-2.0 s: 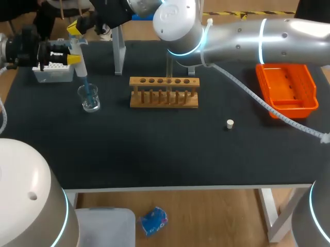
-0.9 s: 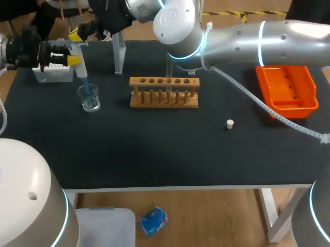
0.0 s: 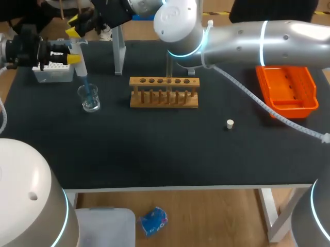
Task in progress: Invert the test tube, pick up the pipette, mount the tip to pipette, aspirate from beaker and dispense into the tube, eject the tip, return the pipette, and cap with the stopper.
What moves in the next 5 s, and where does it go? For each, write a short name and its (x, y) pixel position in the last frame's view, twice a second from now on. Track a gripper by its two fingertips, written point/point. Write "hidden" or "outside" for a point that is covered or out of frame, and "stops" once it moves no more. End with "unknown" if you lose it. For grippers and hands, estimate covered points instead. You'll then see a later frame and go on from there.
white and blue pipette: (79, 59) (78, 59) (78, 59) (78, 59) (78, 59) (78, 59) (78, 59) (78, 59) (77, 54) (77, 43) (77, 35)
blue pipette tip: (89, 96) (89, 96) (89, 96) (89, 96) (89, 96) (89, 96) (89, 96) (89, 96) (87, 93) (85, 84) (83, 78)
robot's left gripper: (80, 52)/(80, 56) (80, 51)/(80, 56) (80, 51)/(80, 56) (80, 51)/(80, 56) (80, 51)/(80, 56) (80, 51)/(80, 56) (80, 51)/(80, 56) (80, 51)/(80, 56) (78, 48)/(78, 53) (75, 33)/(74, 39) (79, 26)/(79, 32)
robot's right gripper: (66, 34)/(68, 27) (90, 21)/outside (149, 29)/(151, 6) (205, 49)/(205, 26) (208, 58)/(205, 38) (195, 63)/(192, 44) stops

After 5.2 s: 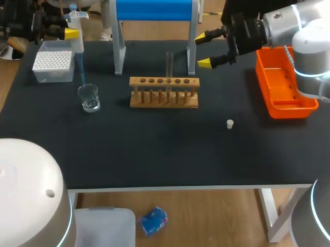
white and blue pipette: (77, 33) (77, 32) (84, 22) (110, 5) (132, 9) (132, 9) (143, 8) (164, 8) (175, 9) stops
blue pipette tip: (83, 77) (84, 76) (91, 69) (115, 53) (134, 46) (135, 46) (145, 41) (164, 34) (174, 34) stops
robot's left gripper: (79, 26)/(79, 31) (79, 26)/(79, 32) (84, 14)/(84, 20) outside outside outside outside outside outside stops

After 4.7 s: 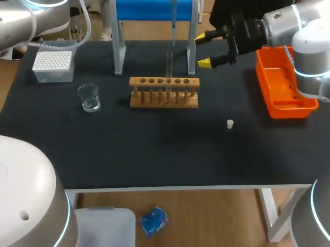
white and blue pipette: (174, 9) (174, 9) (174, 8) (173, 8) (171, 8) (170, 8) (168, 9) stops
blue pipette tip: (174, 34) (173, 36) (174, 40) (174, 40) (173, 43) (171, 44) (170, 45) (169, 45) (170, 44) (169, 42) (168, 43)

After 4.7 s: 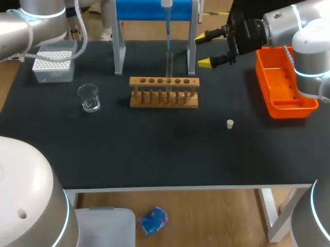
blue pipette tip: (169, 41) (167, 44) (166, 46) (167, 45) (171, 45) (169, 47) (169, 49) (169, 50) (168, 51) stops

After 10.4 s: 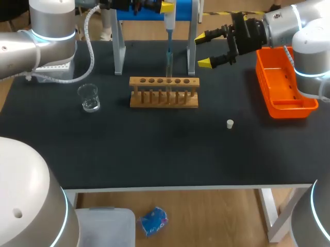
robot's right gripper: (196, 63)/(193, 44) (196, 63)/(193, 44) (196, 63)/(193, 44) (196, 63)/(193, 44) (196, 63)/(193, 44) (196, 63)/(193, 44) (205, 50)/(203, 30) (217, 10)/outside (216, 3)/outside outside outside

